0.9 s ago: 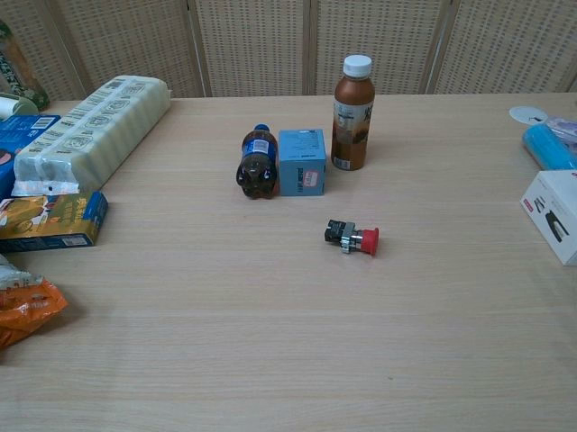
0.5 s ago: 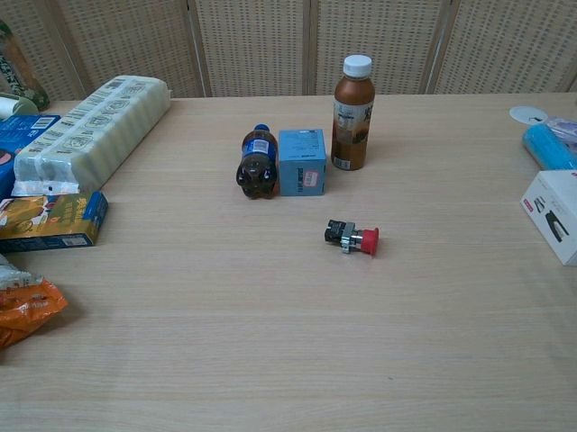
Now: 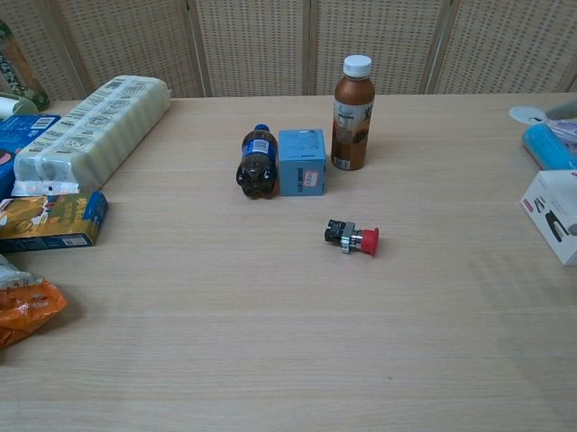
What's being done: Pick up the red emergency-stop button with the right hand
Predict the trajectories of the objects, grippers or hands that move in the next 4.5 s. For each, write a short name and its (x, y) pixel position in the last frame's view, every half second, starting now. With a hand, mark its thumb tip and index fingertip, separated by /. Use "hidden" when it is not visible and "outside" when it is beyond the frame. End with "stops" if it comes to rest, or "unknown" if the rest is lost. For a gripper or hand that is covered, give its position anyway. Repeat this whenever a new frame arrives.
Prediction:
red emergency-stop button: (352, 238) (352, 238) (352, 238) (352, 238) (352, 238) (355, 242) (363, 248) (387, 215) (409, 127) (421, 67)
right robot hand: (570, 229)/(548, 113) (487, 214)/(467, 143) (430, 234)/(408, 172) (384, 242)/(368, 189) (368, 256)/(351, 208) (360, 263)/(350, 227) (357, 260)/(360, 234) (379, 226)/(385, 200) (398, 141)/(408, 108) (409, 83)/(421, 45)

